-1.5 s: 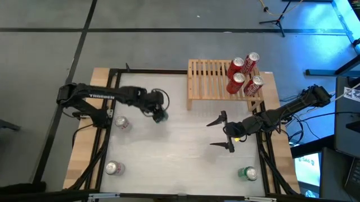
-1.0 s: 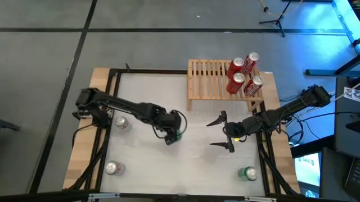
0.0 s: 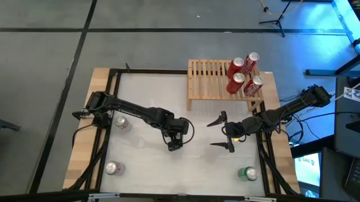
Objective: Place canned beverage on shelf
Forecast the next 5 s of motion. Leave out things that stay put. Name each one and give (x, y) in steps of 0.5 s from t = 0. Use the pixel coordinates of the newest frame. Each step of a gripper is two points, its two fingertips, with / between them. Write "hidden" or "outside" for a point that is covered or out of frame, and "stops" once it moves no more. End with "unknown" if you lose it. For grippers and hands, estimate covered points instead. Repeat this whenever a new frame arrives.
robot's left gripper: (175, 132)/(178, 143) (169, 127)/(169, 141) (168, 126)/(169, 139) (173, 124)/(176, 136) (176, 131)/(177, 144) (178, 138)/(176, 151) (178, 141)/(176, 154) (174, 138)/(173, 151) stops
robot's right gripper: (210, 143)/(207, 126) (208, 148)/(204, 132) (199, 157)/(194, 141) (191, 159)/(186, 144) (191, 154)/(187, 139) (189, 151)/(187, 136) (188, 145)/(188, 129) (187, 149)/(185, 133) (180, 148)/(179, 132) (181, 151)/(181, 136) (181, 147)/(180, 136)

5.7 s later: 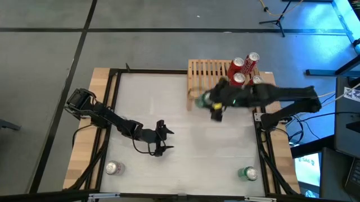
green soda can: (204, 101) (215, 76) (220, 71) stops
robot's right gripper: (202, 105)/(206, 93) (213, 78)/(218, 68) (217, 73)/(223, 65) (215, 74)/(221, 66) (215, 75)/(222, 64) (215, 72)/(222, 61) (210, 89)/(214, 75) (212, 117)/(214, 101) (221, 145)/(223, 129) (236, 165)/(241, 152) (248, 174)/(257, 163)

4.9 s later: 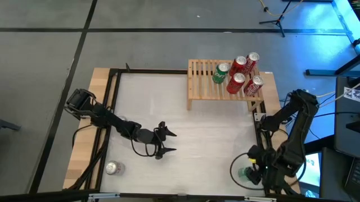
green soda can: (247, 173) (247, 173) hidden hidden hidden (208, 149) stops
robot's left gripper: (177, 136)/(177, 149) (177, 138)/(177, 151) (178, 138)/(177, 151) (178, 137)/(178, 150) (178, 136)/(178, 149) (177, 138)/(178, 150) (178, 137)/(178, 150) (181, 136)/(182, 149) (197, 134)/(199, 147) (200, 130)/(203, 142) (200, 139)/(201, 151)
robot's right gripper: (247, 173)/(256, 162) (247, 179)/(256, 166) (246, 180)/(251, 167) (231, 169)/(232, 157) (205, 167)/(202, 155) (210, 154)/(207, 143) (210, 155)/(206, 141) (219, 156)/(218, 141) (219, 159)/(223, 145) (210, 153)/(216, 140) (213, 151)/(218, 138)

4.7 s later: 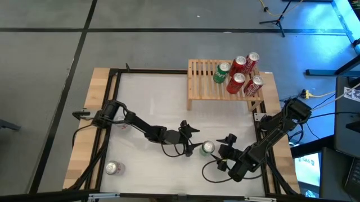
green soda can: (207, 148) (206, 149) (206, 150) (205, 150) (205, 150) (205, 150) (207, 148) (211, 142) (218, 117) (223, 94) (222, 87)
robot's left gripper: (200, 133)/(203, 145) (199, 141)/(200, 153) (196, 132)/(199, 145) (198, 139)/(200, 152) (195, 146)/(196, 159) stops
robot's right gripper: (210, 153)/(216, 140) (214, 148)/(220, 136) (211, 161)/(215, 147) (211, 153)/(216, 140) (215, 158)/(218, 144) (202, 157)/(204, 143) (202, 156)/(203, 145) (208, 151)/(207, 139) (216, 119)/(218, 107) (219, 95)/(224, 84) (216, 89)/(221, 79)

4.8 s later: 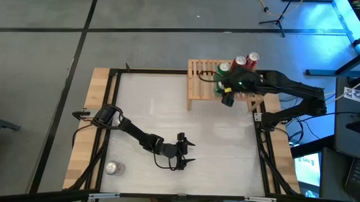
robot's left gripper: (196, 146)/(196, 159) (196, 146)/(196, 159) (196, 146)/(196, 159) (196, 146)/(196, 159) (191, 142)/(192, 155) (162, 120)/(167, 132) (134, 117)/(143, 124) (117, 116)/(128, 123) (115, 119)/(126, 125) (126, 121)/(135, 128) (132, 121)/(138, 132)
robot's right gripper: (218, 90)/(222, 79) (216, 90)/(220, 79) (216, 91)/(221, 78) (218, 87)/(223, 74) (213, 110)/(216, 95) (202, 143)/(203, 128) (203, 148)/(203, 133) stops

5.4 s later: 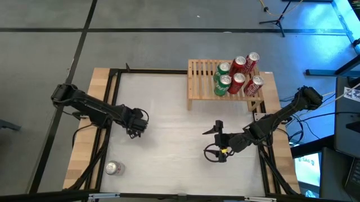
silver soda can: hidden hidden hidden hidden (172, 143) (177, 144) (180, 145) (188, 143) (202, 141) stops
robot's left gripper: (128, 117)/(134, 128) (132, 123)/(137, 132) (132, 124)/(137, 132) (151, 130)/(154, 139) (171, 142)/(172, 153) (176, 143)/(176, 154) (177, 143)/(177, 154) (174, 141)/(174, 154) (173, 138)/(174, 151) (178, 134)/(179, 147) (189, 135)/(188, 148)
robot's right gripper: (203, 149)/(203, 134) (203, 147)/(203, 132) (203, 148)/(202, 133) (200, 147)/(201, 132) (184, 151)/(183, 136) (178, 150)/(177, 135) (176, 150)/(175, 139) (186, 150)/(185, 138) (203, 148)/(205, 135) stops

